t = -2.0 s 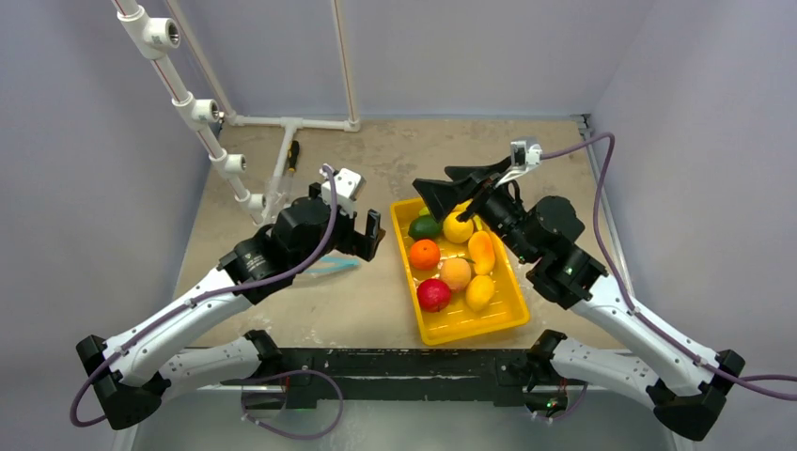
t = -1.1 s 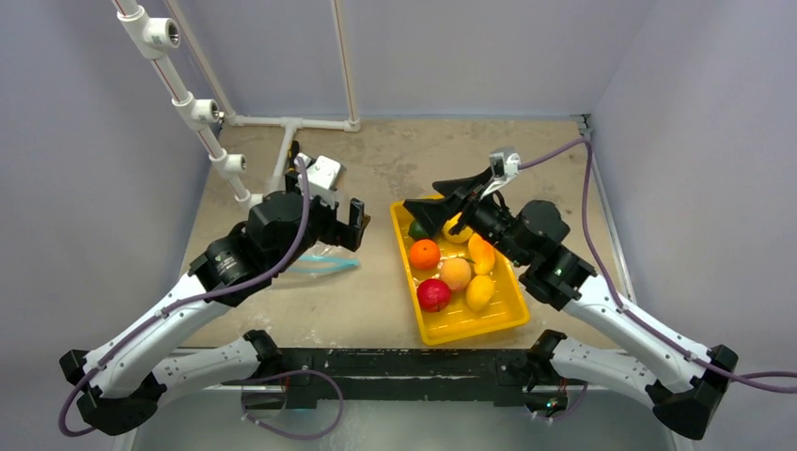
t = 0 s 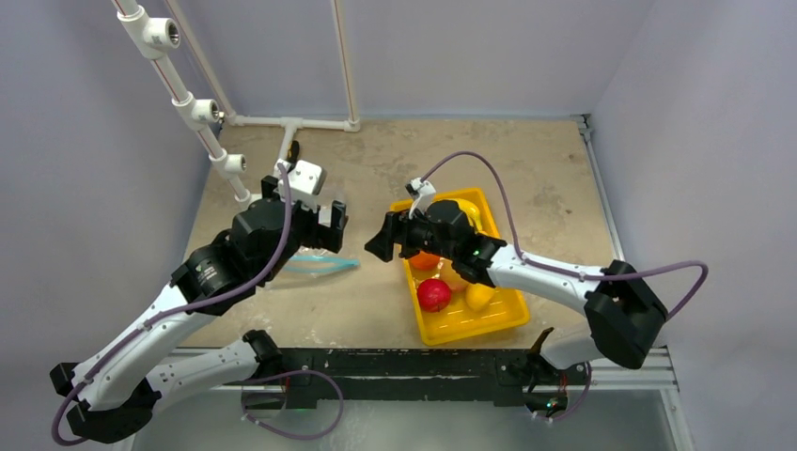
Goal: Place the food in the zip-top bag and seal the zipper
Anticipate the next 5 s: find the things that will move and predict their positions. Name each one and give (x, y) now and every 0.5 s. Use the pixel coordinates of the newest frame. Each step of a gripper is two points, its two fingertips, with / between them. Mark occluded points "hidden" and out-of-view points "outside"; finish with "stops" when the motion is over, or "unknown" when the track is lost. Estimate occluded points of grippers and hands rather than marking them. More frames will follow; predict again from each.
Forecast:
clear zip-top bag with blue zipper: (311, 234) (311, 234) (311, 234) (311, 234) (310, 232) (310, 231) (310, 224) (308, 214) (309, 209) (313, 204) (315, 200)
robot's left gripper: (303, 200)/(344, 216) (294, 203)/(336, 216) (289, 203)/(331, 215) (288, 204)/(330, 217) (284, 207)/(326, 220) (284, 208)/(326, 222) (287, 208)/(328, 222) (289, 209)/(331, 222) (290, 209)/(331, 221) (289, 217)/(331, 227) (288, 223)/(330, 230)
robot's right gripper: (366, 246)/(387, 238) (336, 265)/(356, 256) (311, 275)/(330, 270) (297, 275)/(315, 276) (291, 265)/(309, 271) (290, 258)/(309, 267) (303, 237)/(323, 251) (324, 213)/(340, 228) (330, 212)/(335, 216) (330, 209)/(330, 209) (325, 193)/(325, 193)

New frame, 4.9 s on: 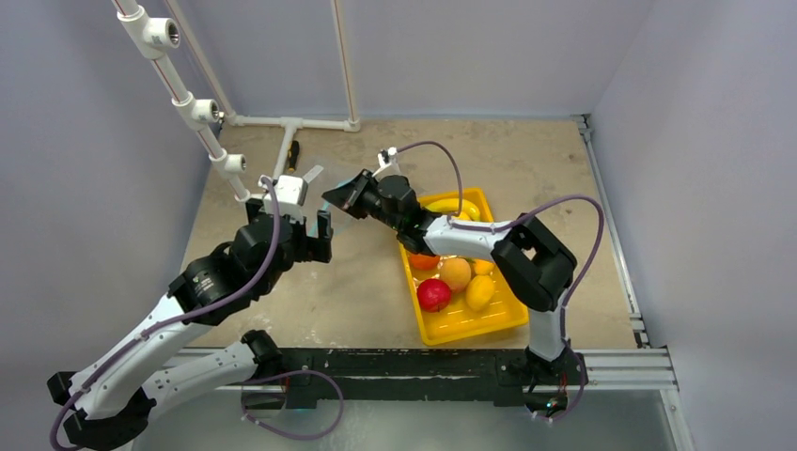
clear zip-top bag with blue zipper: (314, 199) (320, 204) (330, 206) (339, 206) (346, 207) (351, 209) (352, 209) (354, 210) (356, 211) (359, 213) (363, 215)
robot's left gripper: (288, 222)/(330, 229) (291, 227)/(332, 232) (300, 225)/(339, 228) (309, 226)/(343, 229) (330, 225)/(333, 225) (332, 224)/(332, 224) (332, 221)/(332, 221) (336, 222)/(336, 222) (336, 222)/(337, 222) (333, 214)/(343, 215) (336, 206)/(346, 207)
robot's right gripper: (325, 194)/(325, 194) (326, 194)/(326, 194) (332, 204)/(332, 204) (336, 203)/(336, 203) (335, 211)/(335, 211) (339, 208)/(348, 209) (363, 200)/(378, 201) (363, 217)/(382, 220) (369, 220)/(369, 220) (374, 212)/(374, 212) (371, 219)/(371, 219)

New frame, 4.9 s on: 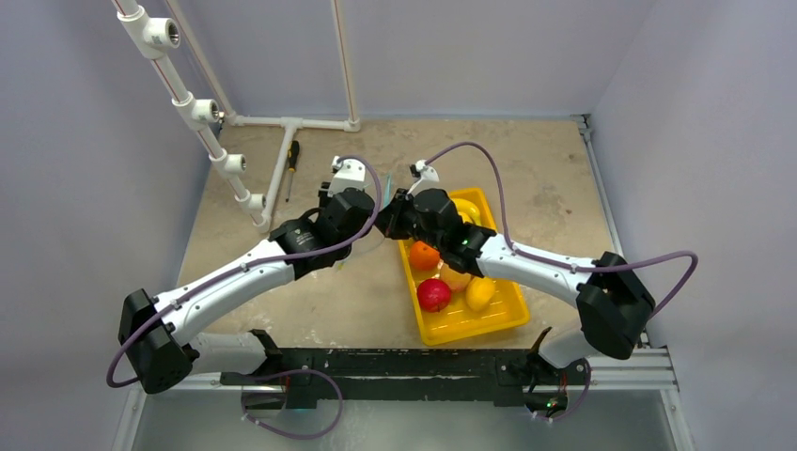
clear zip-top bag with blue zipper: (362, 214) (363, 218) (352, 227) (345, 232) (339, 235) (335, 235) stops
orange: (425, 254) (425, 254) (425, 254) (425, 254) (425, 254) (425, 254) (425, 254) (425, 254) (428, 256) (429, 241) (409, 218)
robot's left gripper: (335, 207)/(346, 208) (341, 207)/(341, 207) (328, 213)/(328, 213) (321, 212)/(321, 212) (313, 217)/(313, 217) stops
robot's right gripper: (372, 218)/(372, 218) (372, 221)/(372, 221) (380, 234)/(380, 234) (377, 241)/(377, 241) (367, 229)/(378, 229) (378, 222)/(398, 223) (404, 233)/(436, 238) (409, 242)/(442, 247) (411, 250)/(443, 254) (417, 246)/(444, 250) (397, 210)/(424, 212)

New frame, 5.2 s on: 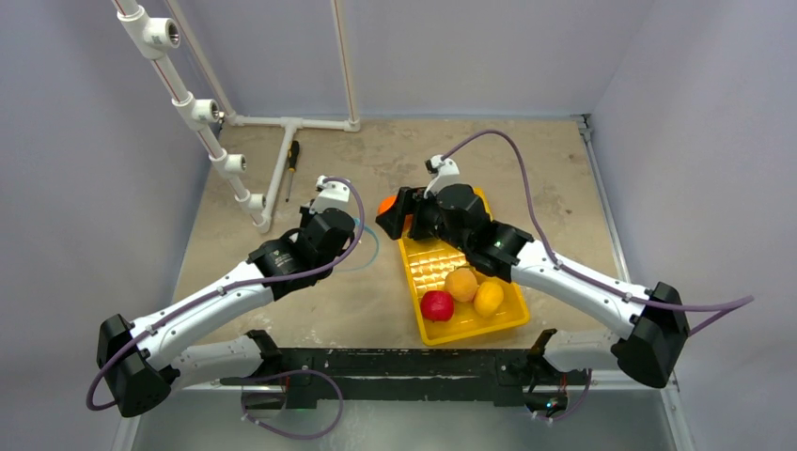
orange: (394, 211) (371, 232) (354, 257) (336, 255) (317, 245) (297, 235) stops
red apple: (436, 305) (436, 305) (436, 305) (436, 305) (436, 305) (436, 305) (436, 305) (436, 305) (435, 303) (435, 302) (407, 270)
robot's right gripper: (379, 218)/(404, 214) (347, 246)/(369, 236) (339, 255)/(363, 244) (335, 248)/(363, 237) (358, 237)/(391, 230) (389, 257)/(425, 257) (413, 279)/(447, 281) (421, 296)/(452, 299) (420, 303)/(453, 306) (422, 303)/(451, 306) (399, 268)/(428, 272)

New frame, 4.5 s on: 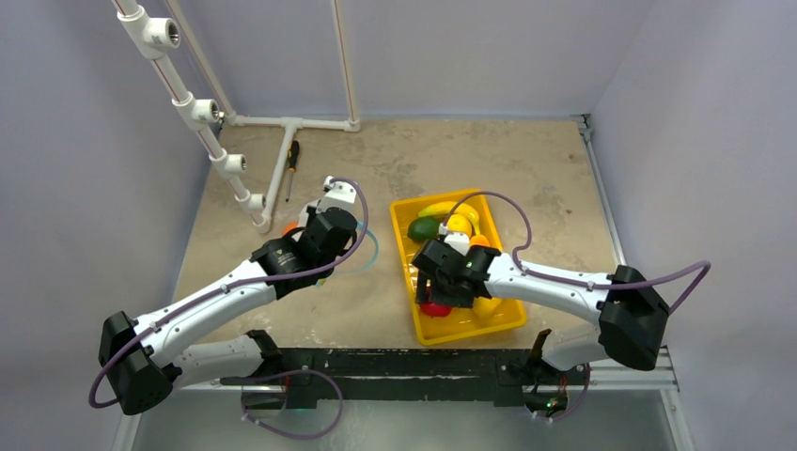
red apple: (435, 301) (405, 268) (387, 248) hidden hidden hidden hidden hidden hidden hidden hidden
pale orange peach: hidden hidden (458, 287) (458, 289) (457, 290) (457, 290) (457, 290) (456, 290) (452, 288) (445, 275) (446, 244)
yellow plastic tray: (456, 267) (456, 267) (456, 267) (456, 267) (456, 267) (456, 267) (456, 267) (455, 266) (452, 263) (446, 249) (444, 221)
oval yellow lemon: (487, 299) (487, 299) (487, 299) (487, 299) (487, 299) (487, 299) (487, 299) (485, 299) (481, 298) (472, 287) (468, 260)
green avocado: (425, 228) hidden hidden hidden hidden hidden hidden hidden (423, 225) (421, 213) (428, 185)
yellow banana: (452, 212) (452, 212) (452, 212) (452, 212) (452, 212) (452, 212) (452, 212) (452, 212) (450, 211) (449, 200) (453, 175)
round yellow fruit: (457, 229) (457, 229) (457, 229) (457, 229) (457, 229) (457, 229) (457, 229) (456, 229) (454, 228) (451, 217) (457, 193)
orange-yellow mango: (479, 254) hidden hidden hidden hidden hidden hidden (478, 254) (475, 253) (471, 242) (472, 219)
robot's right gripper: (421, 300)/(449, 303) (394, 262)/(423, 267) (357, 239)/(384, 243) (333, 238)/(363, 241) (334, 237)/(365, 240) (363, 241)/(395, 245) (386, 269)/(416, 270) (396, 277)/(415, 276) (401, 275)/(403, 274) (396, 253)/(398, 253) (395, 219)/(398, 219)

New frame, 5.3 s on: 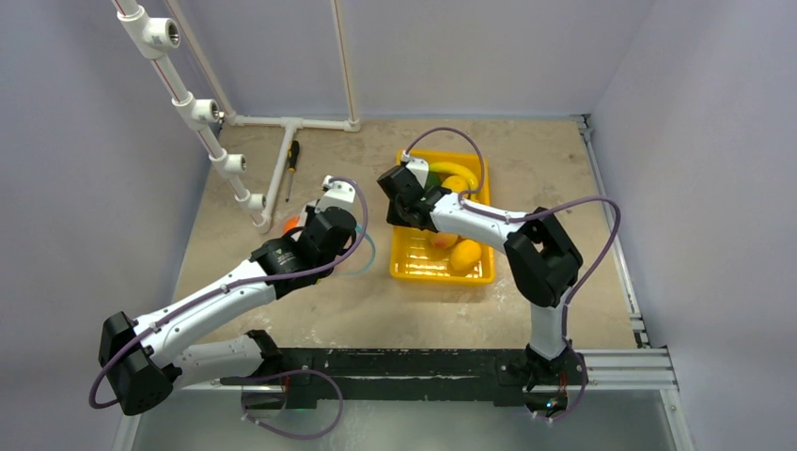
pale orange peach: (442, 234) (435, 243) (435, 243) (435, 243) (435, 243) (434, 242) (433, 242) (419, 243) (396, 245) (372, 247) (357, 247)
robot's right gripper: (393, 215)/(397, 216) (380, 194)/(403, 198) (392, 201)/(424, 206) (412, 221)/(447, 226) (419, 233)/(454, 238) (418, 235)/(452, 240) (423, 238)/(447, 241) (413, 213)/(438, 217) (383, 215)/(407, 210) (353, 257)/(373, 247) (341, 249)/(362, 240)

